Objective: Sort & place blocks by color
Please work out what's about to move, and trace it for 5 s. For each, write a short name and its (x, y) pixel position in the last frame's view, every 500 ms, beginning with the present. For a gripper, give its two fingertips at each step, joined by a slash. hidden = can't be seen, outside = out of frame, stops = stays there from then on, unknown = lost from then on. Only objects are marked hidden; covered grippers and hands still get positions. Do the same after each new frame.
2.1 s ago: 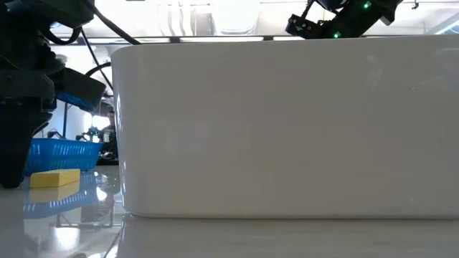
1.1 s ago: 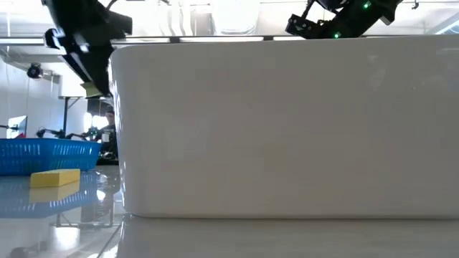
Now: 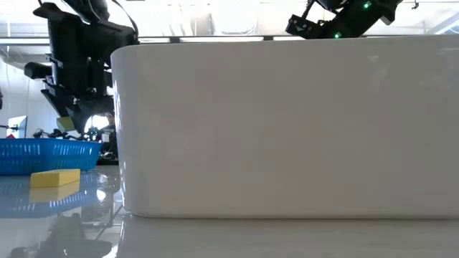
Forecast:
left gripper: (81, 133)/(69, 124) (81, 133)/(69, 124) (79, 134)/(67, 125) (82, 137)/(65, 124) (123, 114)/(106, 105) (180, 107)/(167, 101) (187, 115)/(173, 110) (179, 118)/(166, 112) stops
right gripper: (305, 97)/(316, 99) (305, 97)/(316, 99) (305, 97)/(316, 99) (305, 97)/(316, 99) (304, 101)/(317, 103) (301, 127)/(319, 129) (291, 138)/(309, 140) (281, 133)/(299, 135) (281, 140)/(299, 142) (286, 158)/(303, 160) (289, 164)/(302, 166)

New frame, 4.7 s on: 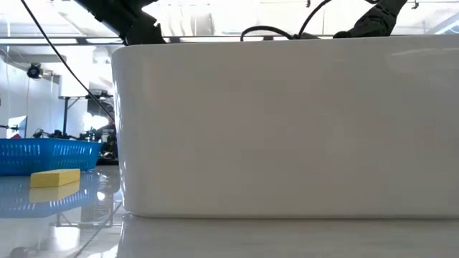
red block: hidden hidden hidden (315, 32) (343, 29) hidden hidden hidden hidden hidden hidden
left gripper: (179, 118)/(166, 112) (179, 118)/(166, 112) (185, 112)/(172, 107) (189, 108)/(177, 104) (191, 107)/(178, 103) (191, 107)/(179, 102) (191, 107)/(179, 102) (193, 106)/(180, 101) (193, 105)/(180, 101) (193, 106)/(180, 101) (192, 98)/(179, 96)
right gripper: (288, 165)/(305, 167) (289, 163)/(300, 166) (289, 85)/(296, 86) (299, 37)/(299, 36) (320, 55)/(310, 51) (330, 95)/(317, 86) (328, 93)/(307, 82) (319, 74)/(303, 66) (318, 97)/(303, 93) (313, 146)/(297, 141) (303, 165)/(290, 160)

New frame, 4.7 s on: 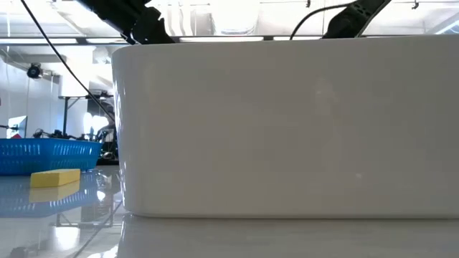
green block: hidden hidden (236, 37) (219, 17) (210, 21) (210, 21) hidden (71, 115) (50, 126) hidden hidden
left gripper: (192, 106)/(179, 102) (192, 92)/(179, 93) (191, 43)/(182, 53) (196, 2)/(190, 20) (207, 1)/(206, 12) (214, 16)/(211, 20) (170, 68)/(164, 68) (100, 111)/(89, 107) (67, 135)/(54, 128) (64, 141)/(47, 133) (83, 126)/(68, 122)
right gripper: (308, 165)/(292, 159) (300, 165)/(289, 160) (259, 88)/(257, 88) (217, 17)/(224, 32) (207, 21)/(215, 35) (210, 26)/(218, 40) (225, 47)/(232, 62) (261, 65)/(270, 75) (272, 70)/(281, 79) stops

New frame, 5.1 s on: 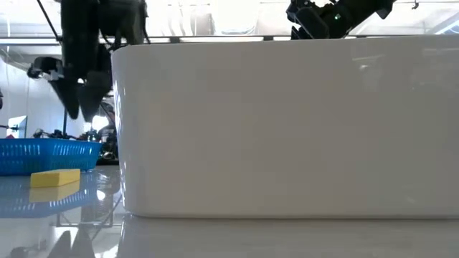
yellow block: (55, 178) (55, 178) (54, 178) (51, 178) (59, 177) hidden (233, 1) (240, 1) hidden hidden hidden
left gripper: (88, 122)/(74, 119) (81, 110)/(61, 114) (82, 156)/(55, 156) (71, 177)/(47, 175) (99, 159)/(84, 155) (195, 54)/(186, 53) (235, 0)/(229, 0) (236, 0)/(231, 0) (224, 0)/(219, 0) (208, 0)/(205, 0) (194, 0)/(194, 4)
right gripper: (274, 71)/(283, 80) (275, 71)/(284, 80) (276, 71)/(285, 80) (276, 71)/(286, 80) (275, 64)/(283, 76) (268, 27)/(267, 45) (259, 1)/(252, 14) (239, 0)/(237, 5) (279, 48)/(282, 50) (334, 108)/(341, 110) (362, 133)/(371, 135)

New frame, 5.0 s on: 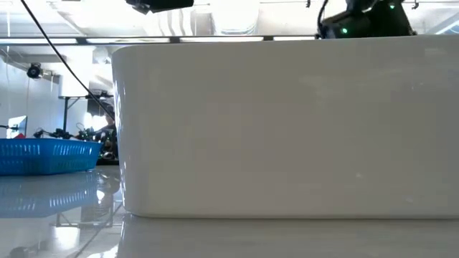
left gripper: (194, 0)/(194, 4) (191, 4)/(191, 9) (191, 12)/(191, 24) (191, 20)/(191, 38) (192, 18)/(192, 35) (193, 15)/(192, 32) (193, 14)/(193, 29) (193, 16)/(193, 27) stops
right gripper: (362, 133)/(371, 135) (355, 120)/(368, 123) (314, 110)/(326, 114) (273, 100)/(284, 104) (261, 102)/(272, 105) (249, 103)/(260, 106) (249, 105)/(259, 109) (290, 113)/(301, 116) (332, 120)/(343, 123) (368, 127)/(379, 130) (381, 133)/(393, 136)

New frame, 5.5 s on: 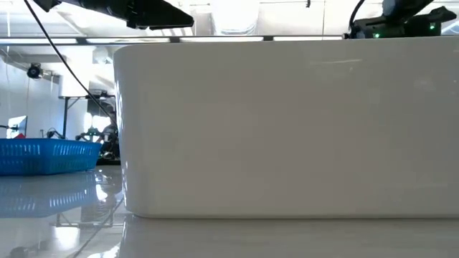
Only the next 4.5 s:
left gripper: (193, 19)/(193, 24) (193, 17)/(193, 25) (192, 20)/(192, 30) (183, 35)/(182, 44) (157, 52)/(155, 58) (133, 57)/(131, 61) (125, 48)/(124, 52) (123, 44)/(121, 47) stops
right gripper: (394, 140)/(407, 142) (385, 133)/(399, 136) (353, 109)/(366, 113) (311, 67)/(318, 74) (314, 50)/(317, 59) (336, 49)/(340, 56) (353, 44)/(355, 50) (369, 45)/(371, 50) (389, 59)/(392, 64) (387, 61)/(389, 66)

